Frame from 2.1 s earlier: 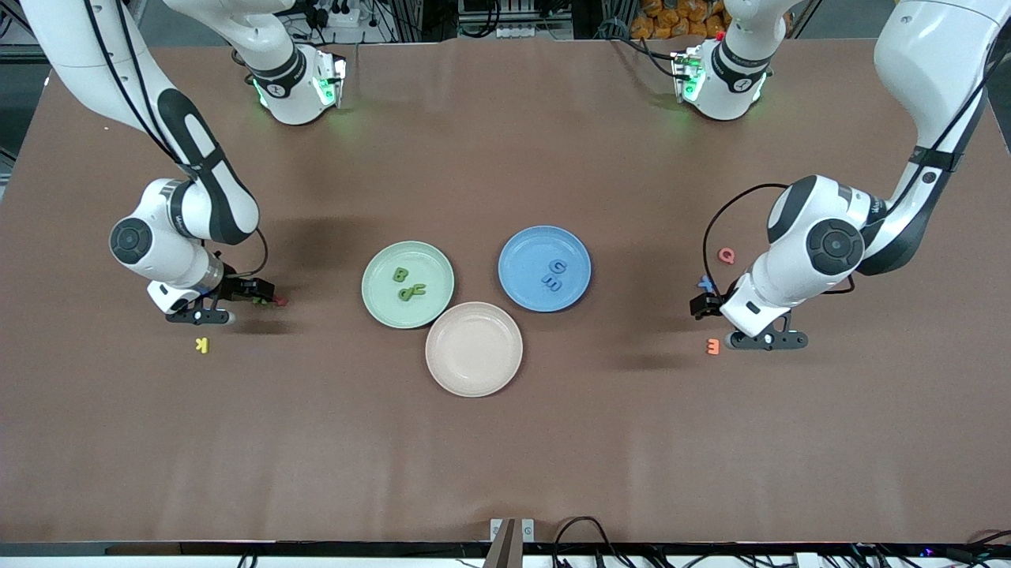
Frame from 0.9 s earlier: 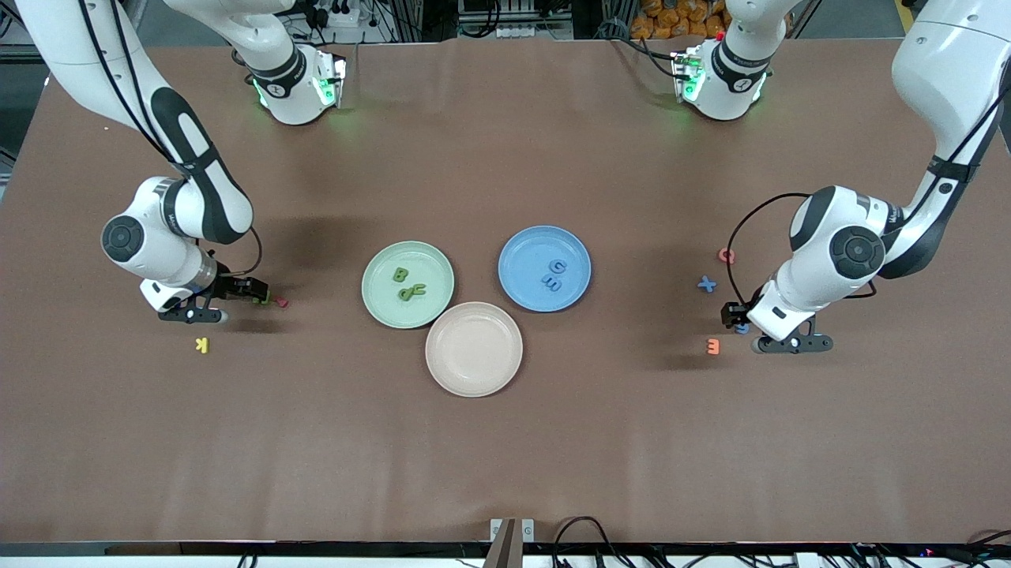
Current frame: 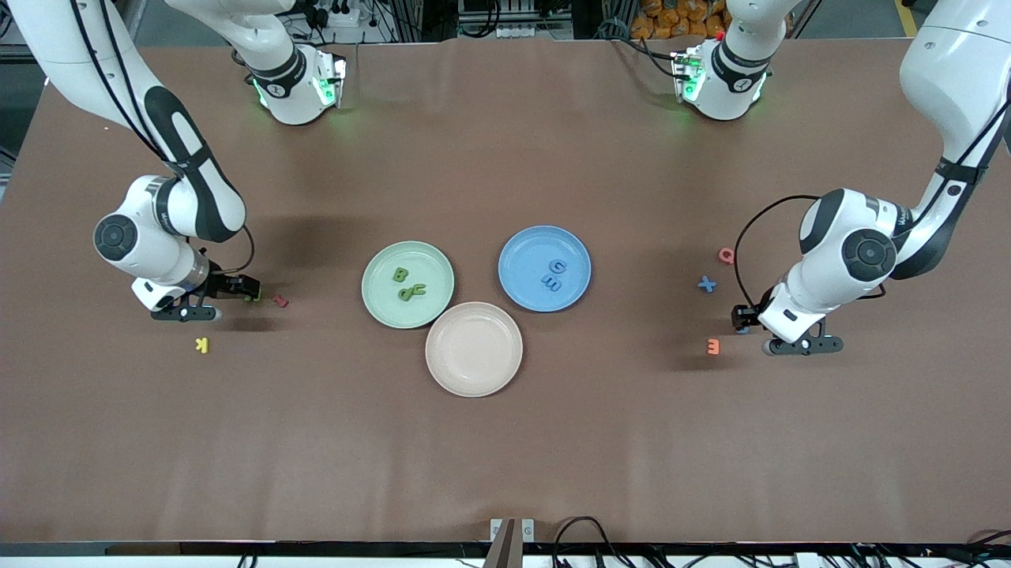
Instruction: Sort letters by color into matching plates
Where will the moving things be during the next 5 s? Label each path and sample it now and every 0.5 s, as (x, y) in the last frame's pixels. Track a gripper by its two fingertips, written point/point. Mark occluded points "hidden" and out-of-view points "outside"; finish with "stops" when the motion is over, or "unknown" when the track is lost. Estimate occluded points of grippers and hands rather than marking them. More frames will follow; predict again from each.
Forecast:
robot's right gripper: (217, 294)/(255, 294) (215, 292)/(253, 292) (215, 292)/(253, 292) (221, 293)/(259, 293) (228, 295)/(265, 295) (230, 297)/(262, 296) (232, 298)/(259, 297) (234, 298)/(258, 297) (238, 297)/(253, 297) (239, 297)/(252, 297) (240, 289)/(253, 289)

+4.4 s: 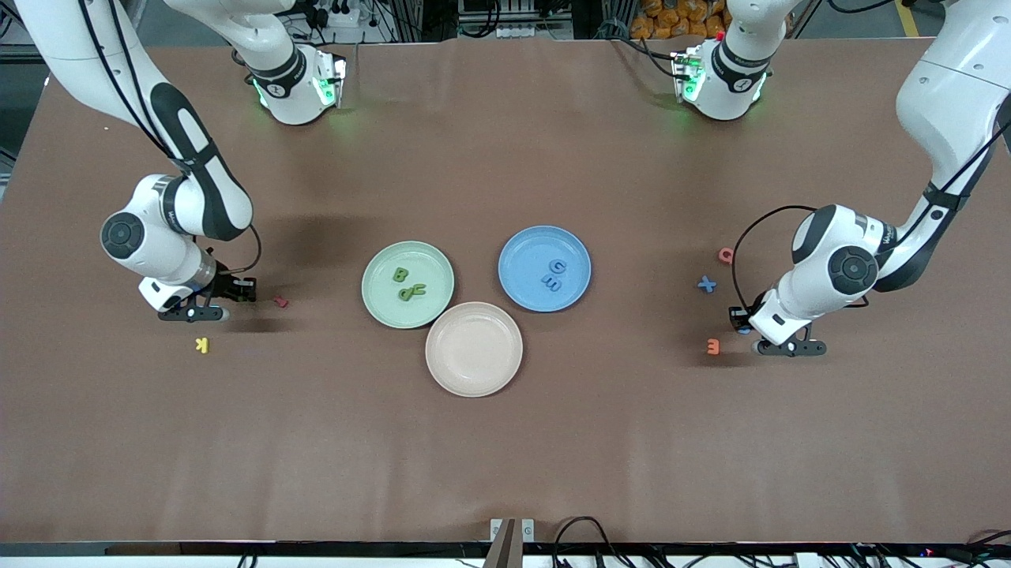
rounded blue letter: (742, 327) (731, 328) (720, 329) (703, 325) hidden hidden hidden hidden hidden hidden (567, 286)
robot's left gripper: (738, 326)/(749, 326) (735, 327)/(747, 327) (716, 328)/(728, 328) (698, 321)/(710, 321) (667, 312)/(679, 311) (655, 305)/(667, 304) (630, 296)/(642, 293) (602, 286)/(614, 282) (567, 272)/(578, 268) (562, 275)/(576, 270) (571, 291)/(610, 278)
robot's right gripper: (239, 297)/(252, 297) (239, 291)/(252, 291) (256, 285)/(269, 287) (294, 284)/(307, 287) (346, 274)/(359, 278) (377, 272)/(390, 276) (366, 271)/(400, 281) (355, 274)/(394, 285) (302, 286)/(344, 292) (236, 295)/(281, 300) (192, 300)/(239, 306)

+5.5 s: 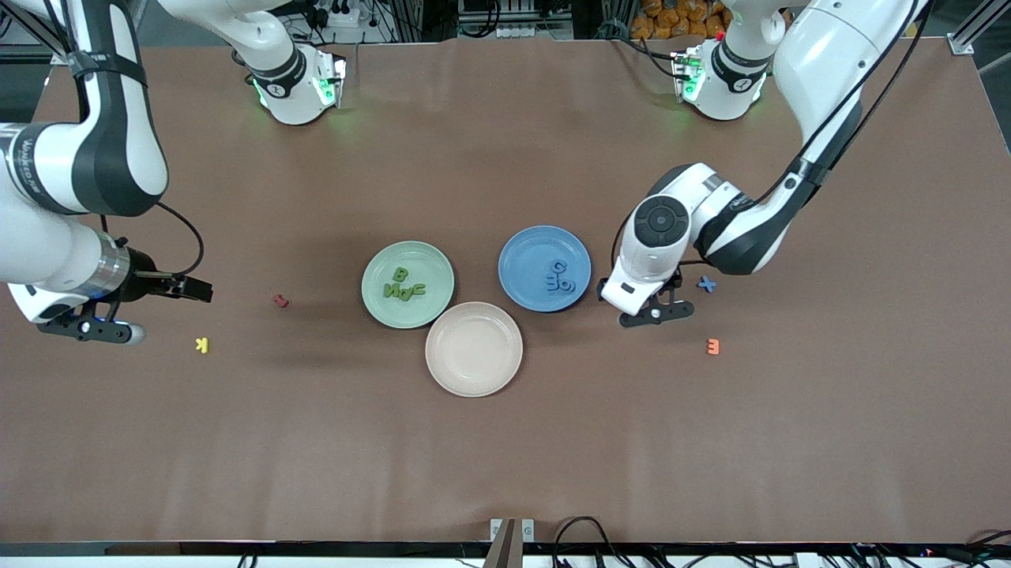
robot's left gripper: (613, 299)/(657, 291) (674, 310)/(715, 294) (675, 308)/(715, 291) (681, 311)/(721, 293) (688, 323)/(731, 308) (698, 339)/(744, 330) (722, 354)/(769, 350) (722, 323)/(769, 326) (710, 290)/(755, 299) (705, 274)/(745, 294) (694, 273)/(730, 294)
robot's right gripper: (157, 289)/(208, 296) (115, 272)/(171, 281) (67, 246)/(127, 256) (49, 230)/(110, 240) (46, 219)/(107, 229) stops

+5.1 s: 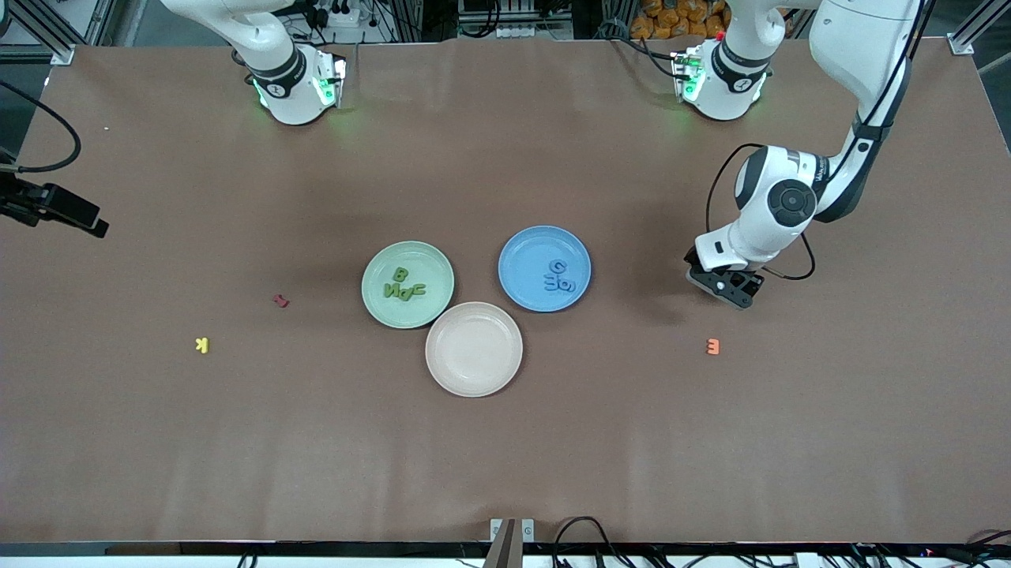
robot's left gripper: (693, 273)/(729, 294) (691, 273)/(727, 294) (692, 275)/(723, 293) (694, 277)/(717, 290) (698, 281)/(711, 288) (676, 291)/(690, 297) (634, 285)/(649, 290) (605, 275)/(620, 279) (569, 262)/(584, 265) (546, 259)/(565, 261) (545, 266)/(588, 269)

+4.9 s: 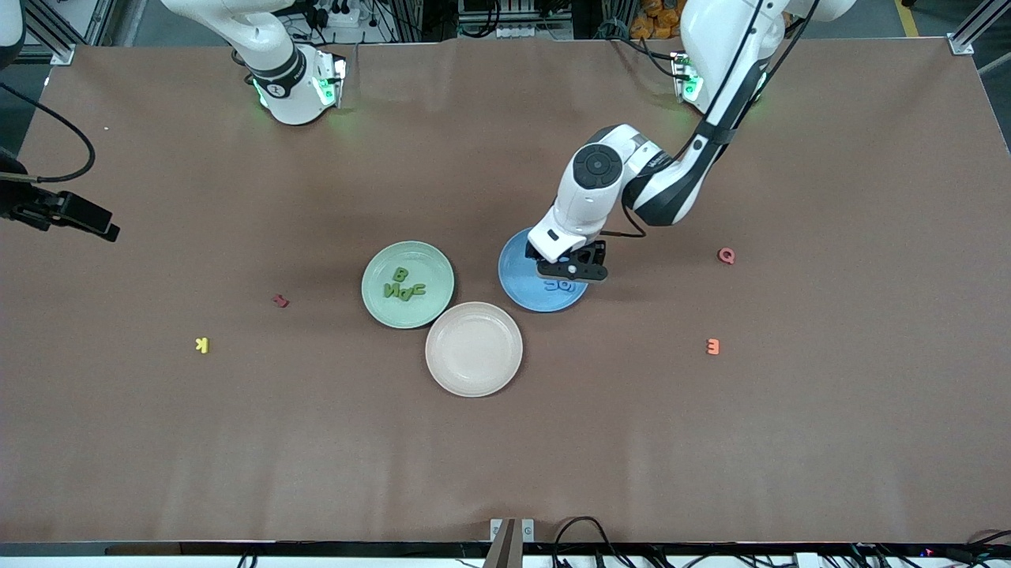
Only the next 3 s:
robot's left gripper: (539, 263)/(579, 267) (579, 273)/(626, 274) (643, 279)/(693, 273) (723, 269)/(778, 265) (777, 235)/(840, 229) (827, 221)/(893, 217) (854, 220)/(921, 220)

